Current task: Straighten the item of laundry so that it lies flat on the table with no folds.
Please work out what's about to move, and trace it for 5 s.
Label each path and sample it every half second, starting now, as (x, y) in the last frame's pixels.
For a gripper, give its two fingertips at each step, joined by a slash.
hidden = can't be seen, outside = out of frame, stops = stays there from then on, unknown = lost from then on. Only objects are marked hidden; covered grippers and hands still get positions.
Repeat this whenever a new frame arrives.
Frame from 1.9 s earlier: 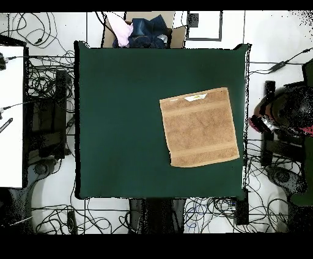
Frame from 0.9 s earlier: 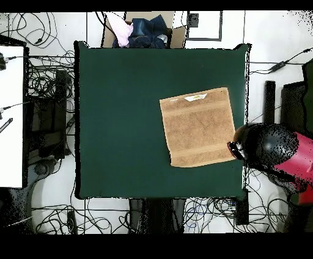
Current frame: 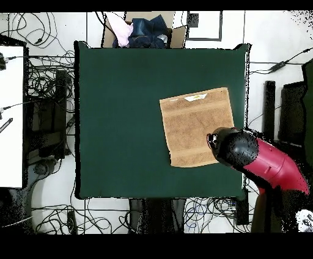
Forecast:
gripper: (215, 135)/(225, 132) (196, 142)/(206, 140) (187, 144)/(196, 144) (183, 151)/(183, 151) (179, 154)/(179, 154) (178, 154)/(178, 154) (173, 153)/(173, 153) (164, 153)/(164, 153) stops

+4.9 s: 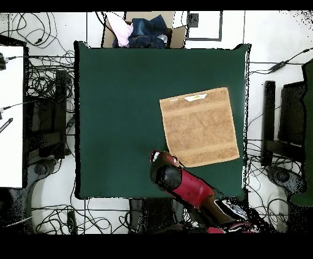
gripper: (162, 153)/(162, 153) (172, 157)/(172, 157) (180, 157)/(180, 157) (180, 157)/(180, 157) (180, 157)/(180, 157) (180, 157)/(180, 157) (178, 156)/(178, 156) (174, 155)/(174, 155) (175, 154)/(175, 154) (173, 152)/(173, 152) (173, 152)/(173, 152)

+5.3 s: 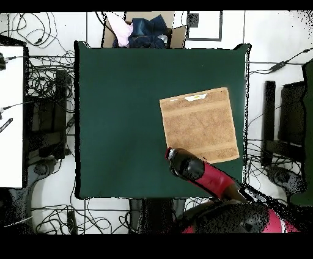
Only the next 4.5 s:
gripper: (173, 152)/(173, 152) (173, 152)/(173, 152) (176, 150)/(176, 150) (182, 150)/(182, 150) (185, 149)/(185, 149) stops

